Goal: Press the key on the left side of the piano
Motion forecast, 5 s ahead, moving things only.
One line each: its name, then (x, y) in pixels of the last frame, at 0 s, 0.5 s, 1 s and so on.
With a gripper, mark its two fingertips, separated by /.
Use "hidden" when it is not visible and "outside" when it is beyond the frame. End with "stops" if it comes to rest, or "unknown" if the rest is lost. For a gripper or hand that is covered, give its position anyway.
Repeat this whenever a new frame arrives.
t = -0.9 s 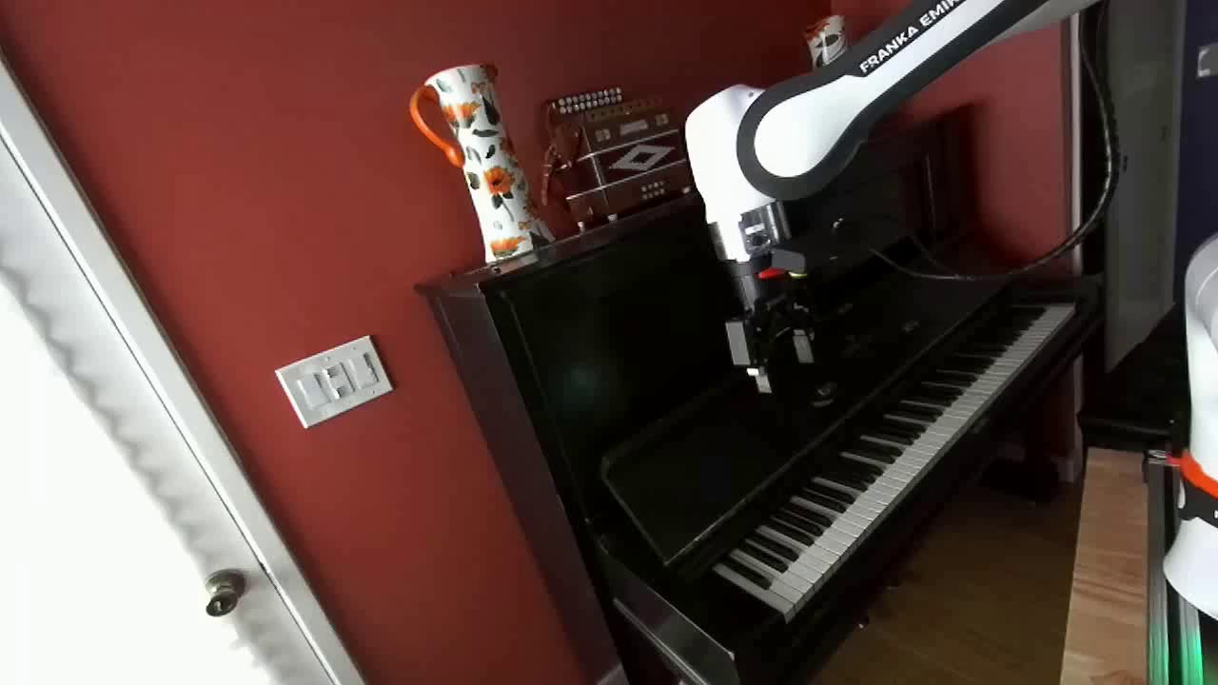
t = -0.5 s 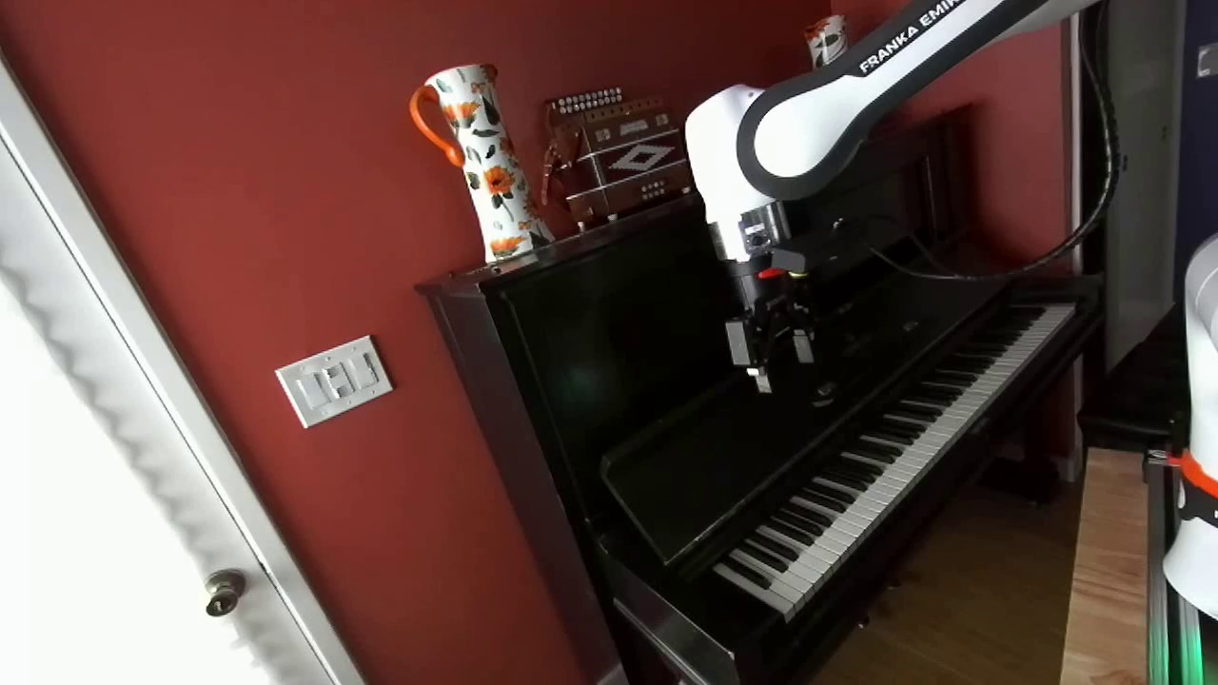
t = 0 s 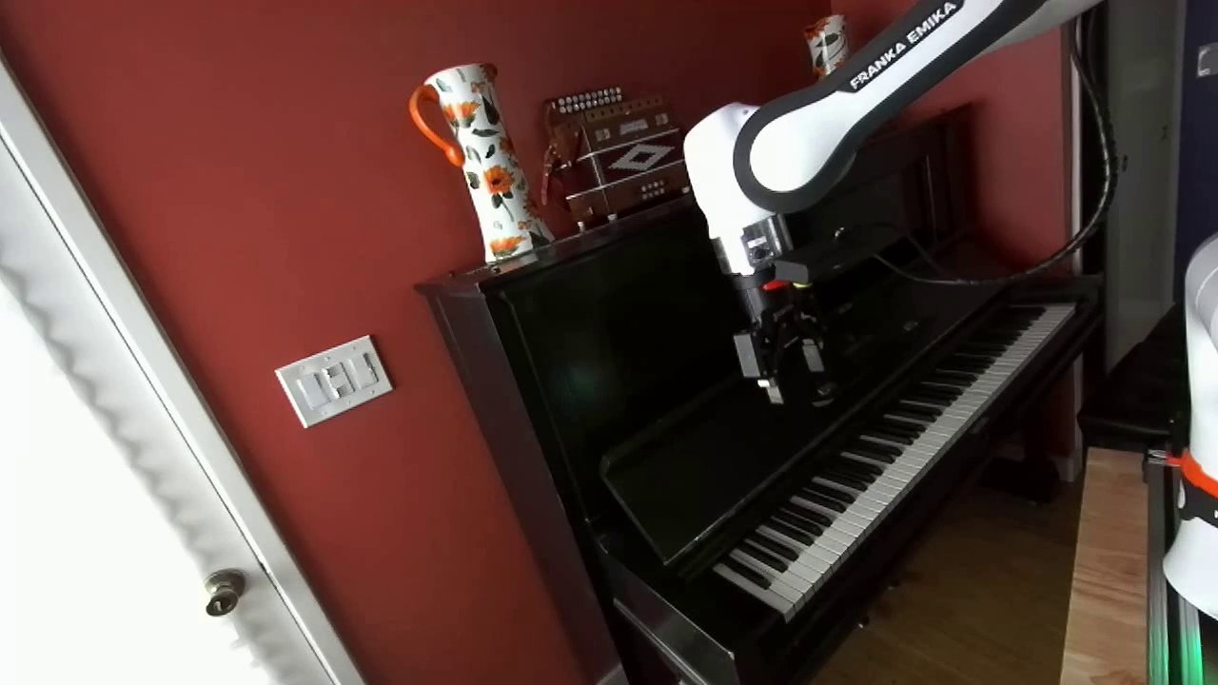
gripper: (817, 369)/(781, 399) (865, 462)/(837, 498) (871, 528)/(847, 564) (866, 529)/(843, 564) (845, 530)/(830, 552) (839, 545)/(838, 547) stops

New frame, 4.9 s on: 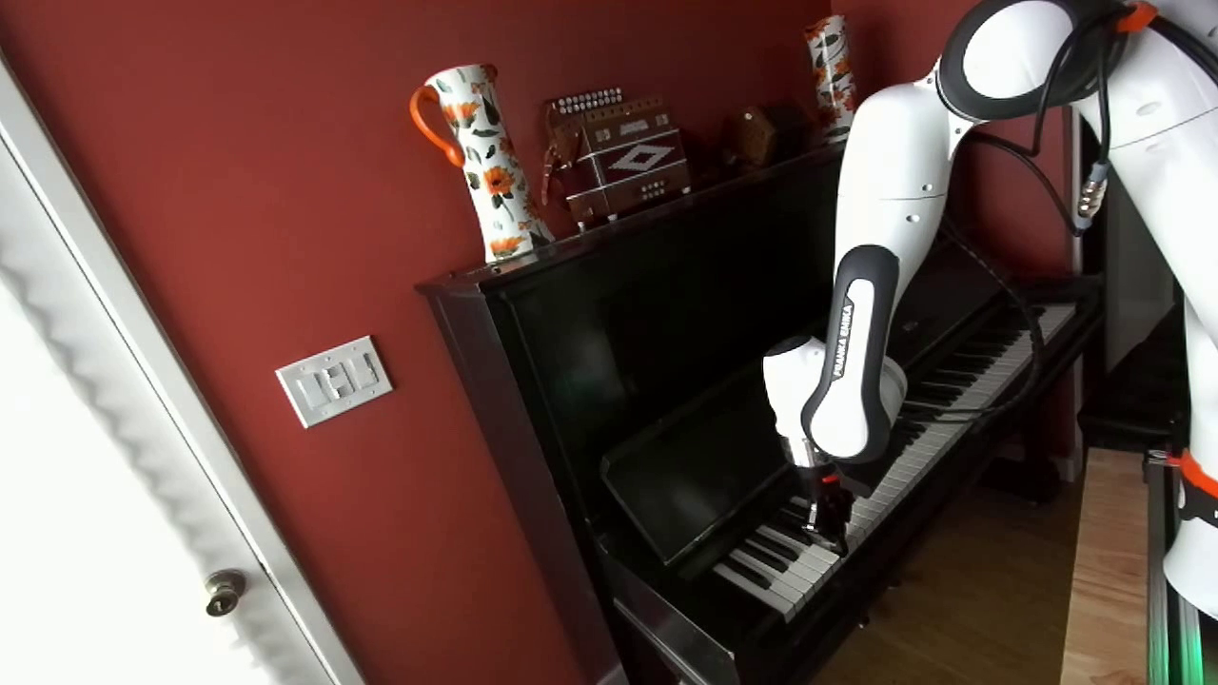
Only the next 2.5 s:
gripper: (841, 552)/(841, 552) (833, 541)/(832, 542) (827, 527)/(824, 532) (831, 503)/(814, 527) (836, 459)/(810, 492) (834, 418)/(805, 454)

